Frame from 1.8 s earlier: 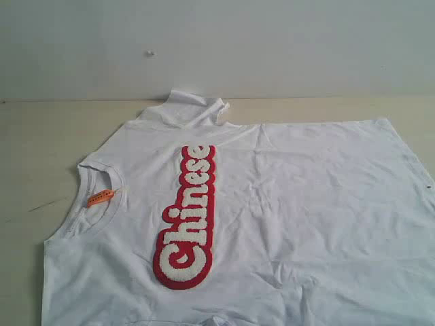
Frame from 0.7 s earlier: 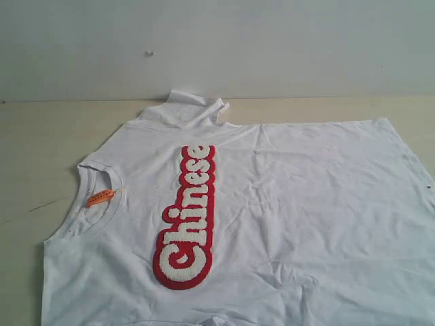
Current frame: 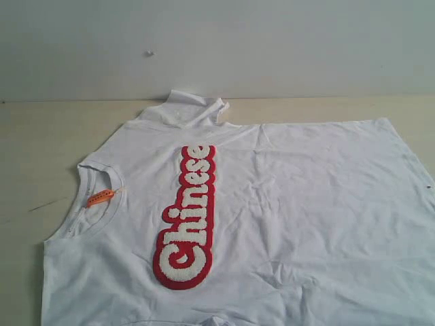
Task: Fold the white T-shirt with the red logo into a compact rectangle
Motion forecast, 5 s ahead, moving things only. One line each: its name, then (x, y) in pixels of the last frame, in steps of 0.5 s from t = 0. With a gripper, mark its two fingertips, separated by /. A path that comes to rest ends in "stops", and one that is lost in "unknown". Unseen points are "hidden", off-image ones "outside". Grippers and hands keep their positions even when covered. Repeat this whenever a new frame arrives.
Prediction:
white T-shirt with red logo: (243, 223) (243, 223) (243, 223) (243, 223) (243, 223) (243, 223) (242, 224) (228, 225) (217, 226) (213, 226) (213, 226)
robot's left gripper: outside (20, 66)/(20, 66) (86, 113)/(86, 113) (83, 153)/(76, 204) (92, 180)/(81, 233) (93, 180)/(80, 234) (89, 190)/(87, 240) (56, 187)/(44, 237) (32, 184)/(20, 234) (33, 184)/(21, 234) (36, 184)/(22, 234)
robot's right gripper: outside outside (412, 40)/(420, 36) (407, 181)/(413, 138) (410, 188)/(416, 143) (404, 174)/(415, 130) (397, 160)/(414, 117) (397, 160)/(411, 116) (390, 190)/(395, 151) (389, 229)/(390, 174) (407, 234)/(391, 177)

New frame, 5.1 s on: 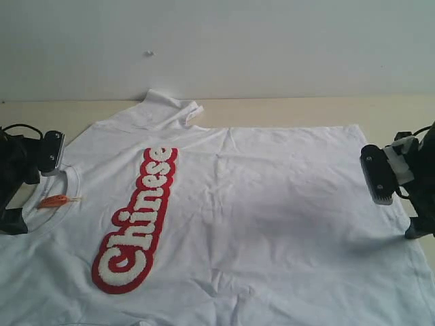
robot's left gripper: (37, 184)/(23, 234) (39, 185)/(23, 235) (40, 185)/(25, 235) (42, 186)/(26, 236) (42, 186)/(27, 236) (42, 186)/(27, 236) (42, 186)/(27, 236) (42, 186)/(27, 236) (40, 196)/(30, 228) (38, 210)/(37, 213) (38, 210)/(37, 213)
robot's right gripper: (411, 237)/(392, 182) (393, 220)/(382, 177) (405, 223)/(395, 180) (405, 226)/(393, 186) (393, 219)/(384, 179) (405, 227)/(396, 187) (385, 217)/(384, 179) (384, 215)/(387, 178) (401, 209)/(399, 193) (402, 202)/(401, 202) (380, 176)/(386, 141)

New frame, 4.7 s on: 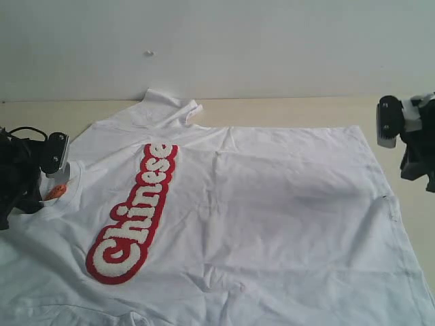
robot's right gripper: (406, 179)/(406, 171) (374, 208)/(373, 182) (385, 189)/(385, 186) (387, 186)/(388, 173) (389, 219)/(381, 181) (389, 225)/(382, 179) (391, 227)/(383, 181) (400, 237)/(385, 192) (399, 246)/(388, 201) (385, 248)/(384, 206) (384, 248)/(384, 206)

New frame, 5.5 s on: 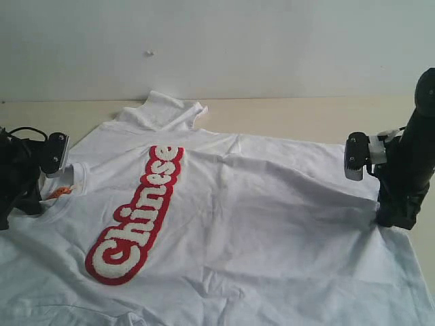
white T-shirt with red logo: (211, 229) (211, 229) (200, 211) (179, 177) (180, 132) (176, 124) (175, 140) (174, 157) (173, 174) (148, 148) (151, 150)
robot's left gripper: (38, 210)/(37, 213) (38, 210)/(37, 213) (30, 193)/(28, 196) outside outside outside outside outside outside outside outside
robot's right gripper: (384, 234)/(385, 216) (390, 226)/(389, 222) (377, 188)/(377, 185) (405, 96)/(405, 91) (393, 43)/(394, 38) outside outside outside (378, 29)/(383, 28) (333, 65)/(337, 64) (327, 99)/(330, 99)

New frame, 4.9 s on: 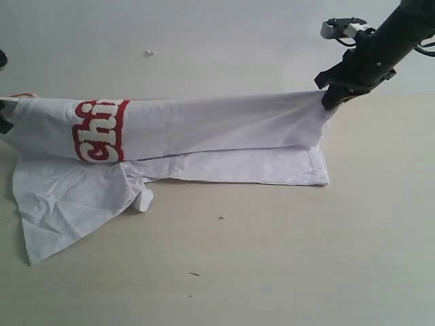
white T-shirt with red logo: (150, 151) (158, 143) (182, 144) (176, 147) (159, 167) (139, 192) (167, 152) (155, 135) (161, 133) (167, 130) (158, 123)
robot's left gripper: outside outside outside outside outside outside (10, 114)/(13, 116) (10, 98)/(20, 106) outside/(31, 91) outside/(30, 101) outside/(19, 71)
robot's right gripper: (327, 105)/(330, 104) (337, 72)/(340, 71) (374, 36)/(378, 36) (391, 36)/(396, 37) (380, 63)/(386, 63) (329, 100)/(333, 100) (334, 77)/(338, 76) (321, 97)/(337, 92) (320, 58)/(351, 53) (316, 60)/(343, 73) (331, 38)/(351, 59)

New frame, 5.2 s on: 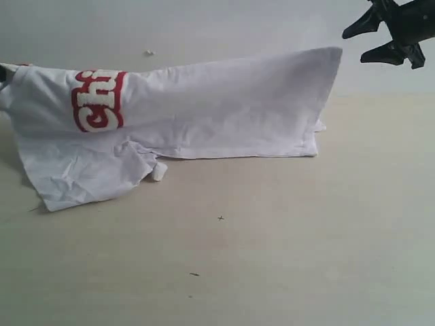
white T-shirt with red logo: (154, 120) (117, 140) (117, 141) (117, 141) (124, 136) (135, 133) (144, 133) (145, 133) (141, 134) (136, 129) (140, 127)
robot's left gripper: outside/(3, 73) outside outside/(11, 90) outside/(10, 91) outside/(12, 101) outside/(11, 95) outside/(6, 95) outside/(21, 94) outside/(5, 79) outside outside
robot's right gripper: (345, 31)/(362, 56) (343, 30)/(356, 53) (273, 104)/(305, 106) (282, 134)/(292, 124) (249, 94)/(250, 93) (303, 39)/(303, 39) (298, 69)/(316, 72) (288, 60)/(320, 64) (286, 62)/(318, 67) (287, 52)/(320, 59) (312, 30)/(347, 34)

